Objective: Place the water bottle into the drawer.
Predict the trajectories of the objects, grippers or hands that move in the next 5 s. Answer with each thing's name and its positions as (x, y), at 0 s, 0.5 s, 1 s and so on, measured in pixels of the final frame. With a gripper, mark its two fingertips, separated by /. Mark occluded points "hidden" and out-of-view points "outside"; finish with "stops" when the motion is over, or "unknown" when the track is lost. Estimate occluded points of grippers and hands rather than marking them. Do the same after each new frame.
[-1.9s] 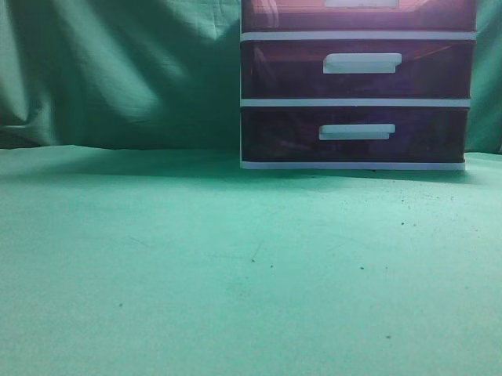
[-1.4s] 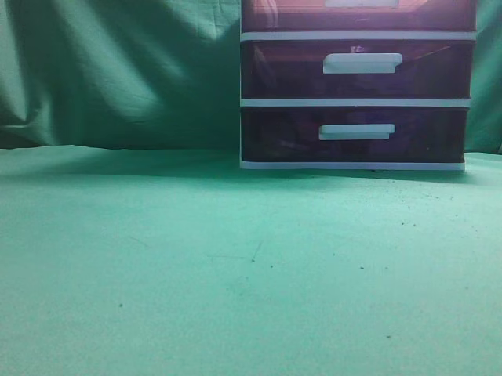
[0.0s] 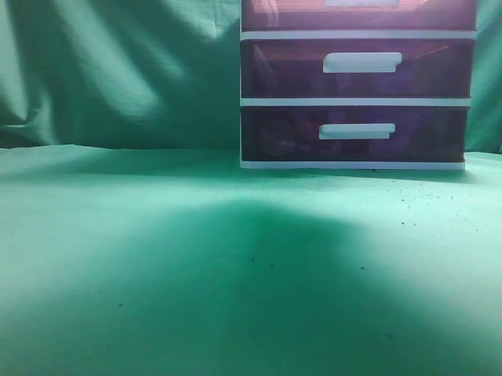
translucent purple drawer with white handle: (358, 14) (358, 14) (358, 14) (362, 13) (369, 12) (375, 11) stops
black robot gripper: outside (357, 3)/(358, 0) (359, 3)/(361, 0) (368, 1)/(369, 0) outside outside outside outside outside outside outside

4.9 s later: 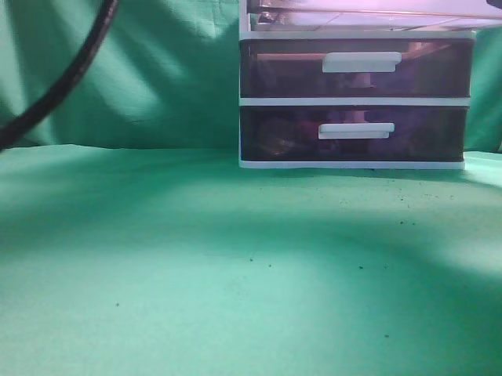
translucent purple drawer with white handle: (376, 11) (376, 11) (376, 11) (376, 11) (373, 11) (369, 12) (364, 13) stops
clear water bottle with dark label: hidden (285, 5) (330, 7) (345, 8) (337, 10) (329, 12) (326, 13) stops

